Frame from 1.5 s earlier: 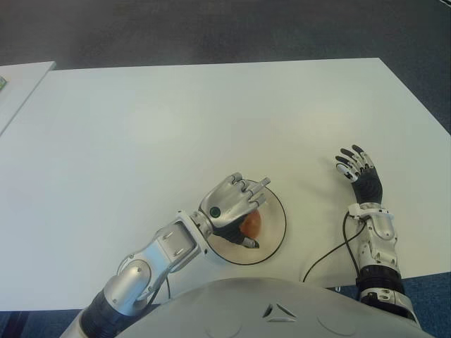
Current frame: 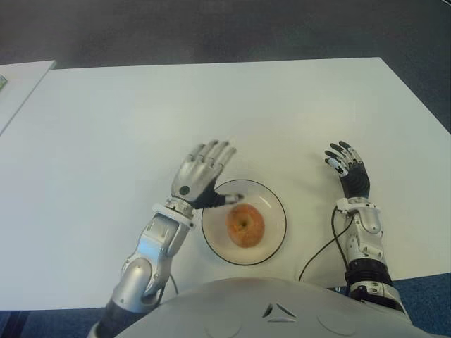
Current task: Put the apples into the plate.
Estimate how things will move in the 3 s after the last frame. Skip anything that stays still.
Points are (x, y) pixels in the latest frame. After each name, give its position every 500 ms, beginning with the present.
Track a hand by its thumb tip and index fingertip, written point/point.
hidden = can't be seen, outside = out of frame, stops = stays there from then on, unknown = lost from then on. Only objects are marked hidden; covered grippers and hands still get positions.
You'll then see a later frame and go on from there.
left robot hand: (242, 196)/(235, 149) (217, 167)/(199, 146) (212, 165)/(192, 148) (206, 172)/(182, 152) (204, 181)/(182, 165) (204, 194)/(179, 173) (198, 197)/(174, 175)
right robot hand: (329, 160)/(340, 142) (326, 158)/(335, 141) (320, 158)/(325, 142) (315, 160)/(316, 142) (309, 163)/(303, 145) (305, 168)/(301, 146) (296, 173)/(290, 149)

